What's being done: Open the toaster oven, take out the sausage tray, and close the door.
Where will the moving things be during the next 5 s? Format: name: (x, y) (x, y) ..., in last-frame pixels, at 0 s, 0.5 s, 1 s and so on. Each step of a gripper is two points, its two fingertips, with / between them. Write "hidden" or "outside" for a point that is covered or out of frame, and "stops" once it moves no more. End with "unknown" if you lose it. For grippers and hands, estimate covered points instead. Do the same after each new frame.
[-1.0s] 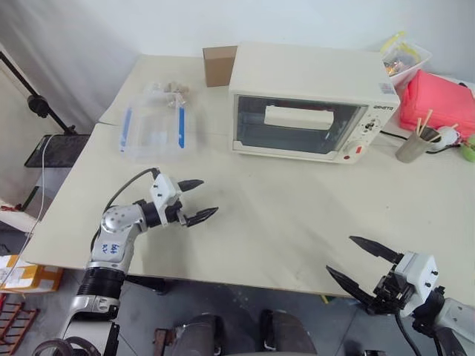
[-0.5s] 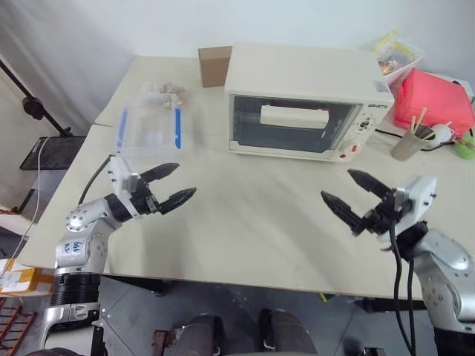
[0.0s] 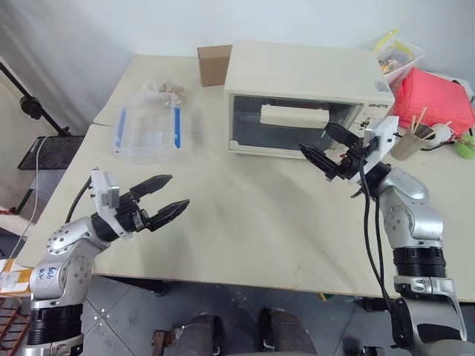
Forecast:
glass toaster oven door: (292, 127) (289, 140) (289, 157) (293, 171) (288, 174) (282, 177) (279, 177) stops
red sausage: hidden hidden hidden (288, 100) (284, 99) (280, 99) (275, 98) (273, 97) (273, 95) (275, 96) (275, 105)
red sausage: hidden hidden hidden (318, 110) (314, 109) (310, 108) (305, 107) (303, 106) (304, 104) (306, 106) (307, 116)
left gripper: (173, 177)/(190, 200) (199, 166)/(211, 182) (232, 151)/(237, 159) (250, 148)/(253, 153) (233, 157)/(243, 170) (215, 165)/(234, 188) (217, 160)/(235, 184) (229, 140)/(246, 165) (243, 120)/(259, 144) (240, 118)/(257, 142) (239, 111)/(258, 132)
right gripper: (324, 126)/(298, 143) (321, 145)/(297, 168) (319, 173)/(298, 201) (325, 191)/(306, 222) (310, 151)/(288, 182) (295, 110)/(269, 141) (291, 112)/(280, 127) (288, 111)/(286, 116) (289, 109)/(287, 114) (290, 109)/(287, 113) (288, 120)/(287, 124)

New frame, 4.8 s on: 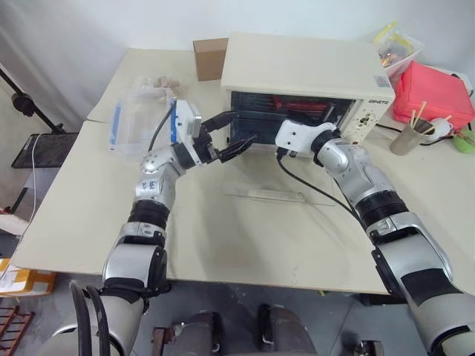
glass toaster oven door: (279, 175) (279, 173) (280, 173) (284, 174) (283, 174) (282, 175) (281, 177) (281, 173) (292, 147) (303, 128) (313, 131)
metal baking tray: (287, 99) (284, 117) (282, 147) (276, 159) (264, 162) (241, 169) (193, 178) (154, 185) (163, 189) (222, 198) (267, 207)
red sausage: (276, 97) (275, 116) (275, 147) (267, 158) (258, 163) (236, 168) (187, 176) (146, 187) (151, 194) (206, 199) (261, 206)
red sausage: (307, 107) (308, 130) (311, 164) (306, 177) (297, 178) (273, 177) (223, 175) (184, 175) (193, 179) (247, 201) (291, 220)
left gripper: (239, 113)/(258, 136) (240, 107)/(259, 127) (227, 124)/(241, 137) (223, 148)/(218, 156) (229, 159)/(225, 165) (216, 172)/(213, 176) (170, 186)/(168, 191) (137, 197)/(137, 202) (146, 200)/(147, 205) (198, 203)/(197, 207) (243, 205)/(240, 208)
right gripper: (288, 111)/(286, 114) (288, 135)/(288, 140) (288, 168)/(289, 173) (283, 181)/(284, 185) (274, 184)/(276, 189) (285, 182)/(283, 196) (325, 193)/(319, 209) (344, 202)/(342, 206) (348, 169)/(344, 176) (361, 200)/(352, 227) (375, 233)/(361, 270)

